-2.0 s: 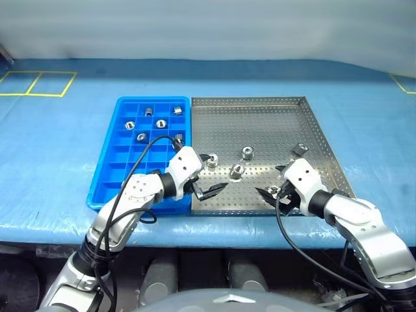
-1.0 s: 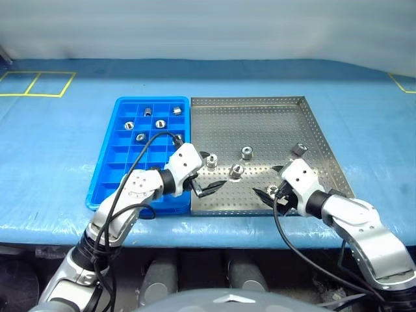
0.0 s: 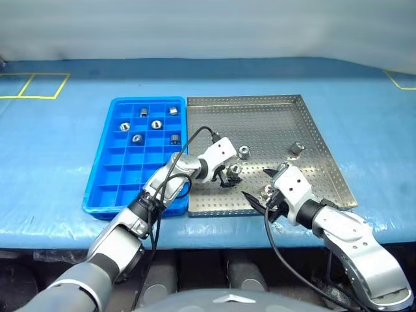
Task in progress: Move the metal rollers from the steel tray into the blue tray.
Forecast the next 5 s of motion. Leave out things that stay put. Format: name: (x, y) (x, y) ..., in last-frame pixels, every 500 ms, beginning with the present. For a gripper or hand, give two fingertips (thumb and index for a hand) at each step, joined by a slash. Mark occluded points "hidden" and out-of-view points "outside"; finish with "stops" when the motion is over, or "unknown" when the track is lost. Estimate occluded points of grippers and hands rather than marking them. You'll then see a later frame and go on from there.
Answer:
metal roller: (234, 171) (232, 171) (232, 172) (216, 144) (146, 141) (138, 147) (131, 150) (124, 152) (116, 156) stops
metal roller: hidden hidden (205, 161) hidden (220, 160) (220, 161) (216, 161) (211, 161) (204, 163) (204, 159) (197, 140)
metal roller: (244, 152) (242, 152) (240, 152) (242, 152) (257, 156) (259, 157) (254, 155) (249, 154) (242, 152) stops
metal roller: (284, 169) (282, 168) (281, 167) (283, 168) (298, 176) (300, 177) (295, 175) (290, 172) (282, 168) stops
left gripper: (229, 163)/(243, 179) (231, 166)/(239, 175) (231, 167)/(239, 176) (215, 138)/(228, 149) (142, 138)/(153, 145) (132, 144)/(144, 147) (160, 148)/(176, 154) (198, 150)/(216, 159) (202, 154)/(217, 162) (205, 152)/(217, 158) (207, 135)/(217, 142)
right gripper: (263, 170)/(241, 191) (263, 171)/(242, 192) (260, 178)/(240, 198) (252, 174)/(233, 194) (237, 168)/(221, 190) (236, 168)/(222, 191) (240, 170)/(224, 192) (244, 172)/(226, 193) (244, 171)/(226, 192) (243, 170)/(225, 191) (240, 168)/(222, 190)

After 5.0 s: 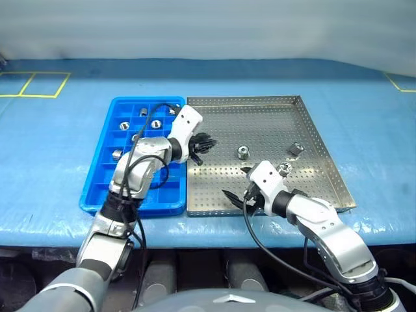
metal roller: (118, 155) hidden (160, 140) (177, 137) (182, 136) (183, 136) hidden hidden (119, 153) (112, 157) (108, 159)
metal roller: (197, 140) (147, 147) hidden hidden hidden hidden hidden hidden (107, 196) (100, 202) (98, 203)
metal roller: hidden hidden hidden hidden hidden hidden hidden (310, 224) (277, 202) (263, 194) hidden
metal roller: (243, 153) (256, 156) (283, 168) (301, 177) (307, 180) (308, 180) hidden hidden (246, 154) hidden (235, 153)
metal roller: (284, 169) (296, 176) (326, 196) (342, 211) (348, 216) (348, 216) hidden hidden (287, 172) (279, 169) hidden
left gripper: (207, 135)/(217, 142) (150, 138)/(162, 142) (127, 162)/(139, 166) (135, 156)/(146, 159) (144, 150)/(154, 154) (156, 145)/(169, 152) (179, 134)/(196, 145) (201, 123)/(224, 139) (241, 132)/(259, 155) (257, 156)/(270, 185) (262, 174)/(271, 201)
right gripper: (240, 168)/(222, 190) (215, 164)/(202, 190) (204, 161)/(194, 190) (204, 162)/(195, 191) (206, 163)/(196, 191) (214, 160)/(203, 188) (232, 154)/(218, 181) (249, 148)/(233, 174) (277, 167)/(259, 187) (288, 175)/(268, 193) (288, 177)/(268, 194)
white-gloved human hand: outside outside outside outside outside outside outside outside (394, 203)/(382, 203) (300, 167)/(287, 165) (273, 183)/(263, 178)

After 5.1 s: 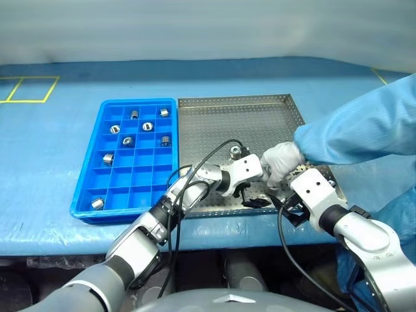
metal roller: (108, 159) (107, 160) (107, 160) (108, 159) (109, 158) (109, 158) (110, 158) (114, 155) (124, 151) hidden hidden
metal roller: hidden hidden (219, 148) (212, 158) (212, 162) (209, 164) (207, 164) (213, 151) hidden hidden hidden
metal roller: (235, 153) (234, 152) hidden hidden (237, 153) (237, 153) (237, 153) (241, 154) (252, 156) (261, 159) (265, 161)
metal roller: hidden (274, 168) (274, 168) hidden hidden hidden hidden (282, 170) (293, 176) (301, 181) hidden
left gripper: (263, 177)/(271, 203) (259, 175)/(267, 201) (253, 162)/(265, 186) (234, 156)/(248, 176) (214, 155)/(230, 170) (207, 157)/(220, 166) (209, 157)/(221, 162) (206, 148)/(218, 154) (162, 151)/(171, 154) (147, 158)/(159, 162) (146, 152)/(170, 162)
right gripper: (288, 177)/(268, 194) (286, 174)/(265, 190) (285, 172)/(265, 189) (275, 169)/(254, 188) (262, 166)/(241, 186) (256, 165)/(234, 186) (252, 163)/(231, 184) (240, 162)/(222, 183) (223, 160)/(207, 184) (218, 160)/(204, 184) (223, 156)/(208, 179)
white-gloved human hand: (272, 189)/(263, 184) (318, 182)/(308, 175) (224, 146)/(209, 147) (283, 175)/(270, 171) (363, 201)/(351, 190) (395, 214)/(384, 199) (397, 216)/(384, 200) (401, 222)/(389, 207) (413, 237)/(402, 221) (415, 242)/(410, 228) outside

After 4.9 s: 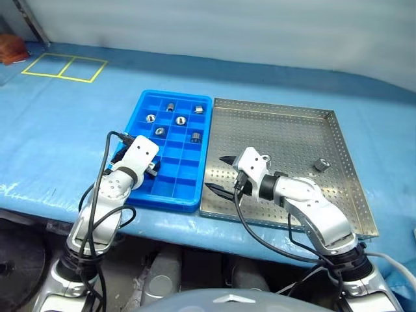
metal roller: hidden (136, 147) (132, 148) (129, 149) (129, 149) (129, 150) stops
metal roller: (265, 161) hidden (255, 158) (255, 158) (230, 143) (218, 171) (214, 174) (207, 168) (203, 167) (201, 168) (205, 160)
left gripper: (135, 155)/(161, 162) (187, 143)/(209, 162) (203, 144)/(223, 167) (205, 146)/(226, 170) (203, 146)/(222, 170) (193, 144)/(213, 166) (190, 144)/(210, 166) (187, 152)/(205, 173) (180, 159)/(199, 178) (176, 157)/(195, 176) (175, 159)/(195, 179)
right gripper: (218, 158)/(204, 183) (241, 147)/(222, 163) (251, 146)/(234, 157) (255, 148)/(239, 157) (253, 150)/(237, 159) (236, 157)/(220, 167) (224, 164)/(209, 175) (218, 163)/(203, 171) (209, 157)/(197, 168) (208, 164)/(195, 172) (212, 156)/(198, 163)
white-gloved human hand: outside (415, 242)/(410, 228) (360, 177)/(347, 175) (259, 153)/(246, 151) (233, 152)/(218, 149) (287, 124)/(271, 122) (415, 228)/(410, 213) stops

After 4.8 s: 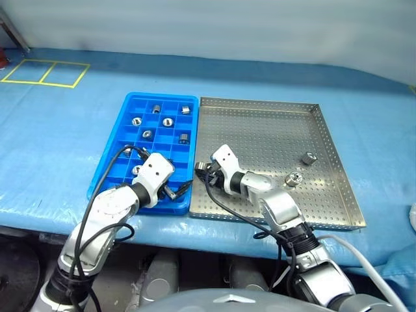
metal roller: (127, 150) (124, 151) (141, 144) (150, 142) (158, 140) (143, 145) (126, 150) (124, 151) (124, 151) (129, 149) (145, 145)
metal roller: hidden hidden hidden hidden (141, 177) (126, 185) (112, 193) (110, 194) (110, 194) (116, 191) (128, 184)
metal roller: (138, 170) (135, 172) hidden (161, 162) hidden (140, 170) (137, 171) (135, 172) (135, 172) (140, 170) (153, 166)
metal roller: (200, 168) (211, 149) (190, 140) (186, 141) (191, 146) (179, 150) (164, 152) (162, 153) (162, 153) (163, 151) hidden
metal roller: (293, 179) (291, 177) (307, 189) (315, 194) (323, 199) hidden (291, 177) (290, 179) (277, 177) (244, 169) (212, 169)
left gripper: (174, 161)/(193, 180) (178, 157)/(198, 177) (160, 163)/(183, 181) (160, 165)/(183, 182) (172, 157)/(195, 174) (208, 150)/(228, 171) (227, 151)/(245, 176) (227, 152)/(245, 177) (218, 153)/(236, 176) (194, 153)/(214, 174) (172, 161)/(194, 179)
right gripper: (207, 163)/(194, 170) (218, 144)/(203, 152) (197, 135)/(184, 144) (193, 137)/(180, 146) (211, 135)/(196, 147) (257, 148)/(241, 161) (283, 161)/(269, 172) (286, 166)/(276, 176) (274, 165)/(265, 175) (240, 159)/(230, 165) (209, 161)/(200, 171)
white-gloved human hand: (415, 231)/(411, 216) (415, 229)/(408, 214) outside outside outside outside (414, 228)/(406, 211) (414, 229)/(407, 212) (414, 228)/(406, 211) (397, 222)/(390, 208) (307, 189)/(299, 178)

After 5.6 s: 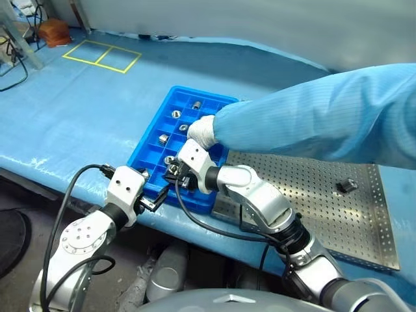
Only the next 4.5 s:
metal roller: (164, 139) (172, 137) (177, 136) (178, 136) (178, 136) (165, 138) (139, 146) (133, 148) stops
metal roller: (144, 175) (151, 173) (156, 171) (157, 171) (157, 171) (145, 175) hidden hidden hidden (118, 189)
metal roller: (170, 161) (177, 160) (181, 160) (182, 161) (182, 161) hidden (144, 171) stops
metal roller: hidden hidden hidden hidden hidden (246, 186) (227, 184) (219, 183) (210, 178) (207, 176)
metal roller: (174, 169) (176, 171) (183, 173) (192, 178) hidden (180, 185) hidden hidden hidden hidden
left gripper: (146, 170)/(170, 185) (149, 172)/(173, 187) (150, 170)/(174, 186) (150, 166)/(175, 183) (156, 163)/(181, 180) (179, 155)/(201, 175) (192, 155)/(212, 176) (194, 159)/(212, 180) (193, 162)/(211, 182) (192, 165)/(210, 184)
right gripper: (172, 162)/(163, 177) (175, 165)/(166, 179) (182, 167)/(174, 181) (192, 169)/(184, 181) (199, 158)/(183, 178) (241, 153)/(224, 166) (242, 167)/(226, 177) (233, 173)/(218, 183) (226, 174)/(212, 183) (221, 166)/(210, 175)
white-gloved human hand: (200, 150)/(189, 143) (248, 178)/(237, 165) outside outside outside outside outside outside outside outside

